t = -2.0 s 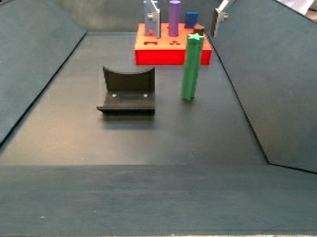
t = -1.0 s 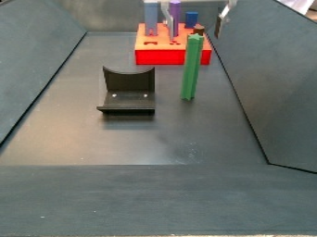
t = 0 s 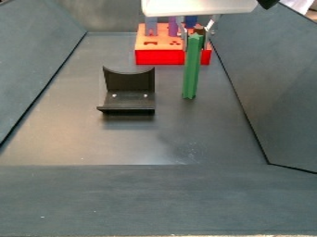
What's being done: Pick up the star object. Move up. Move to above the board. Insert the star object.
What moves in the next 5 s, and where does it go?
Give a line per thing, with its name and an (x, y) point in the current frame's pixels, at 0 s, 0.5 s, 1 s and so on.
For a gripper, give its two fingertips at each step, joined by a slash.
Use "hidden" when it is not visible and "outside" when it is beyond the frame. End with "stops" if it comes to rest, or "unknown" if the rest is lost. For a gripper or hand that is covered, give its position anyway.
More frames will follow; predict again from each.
green star peg: (192, 66) (195, 66) (195, 54) (196, 38) (192, 26) (188, 14) (184, 2) hidden hidden hidden (190, 1)
gripper: (185, 49)/(203, 48) (187, 49)/(205, 49) (186, 45)/(203, 44) (190, 19)/(209, 18) outside outside outside outside outside outside outside

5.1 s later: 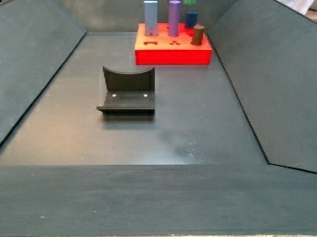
green star peg: (190, 1) (192, 3) (195, 4) (195, 6) (194, 9) (193, 11) (193, 14) (193, 14) (193, 16) (193, 20) (189, 23)
red board with pegs: (173, 44) (173, 44) (173, 44) (173, 44) (173, 44) (173, 44) (173, 44) (173, 44) (173, 44) (173, 45) (168, 49)
gripper: outside outside outside outside outside outside outside outside outside (190, 5)/(198, 7) (185, 8)/(194, 11)

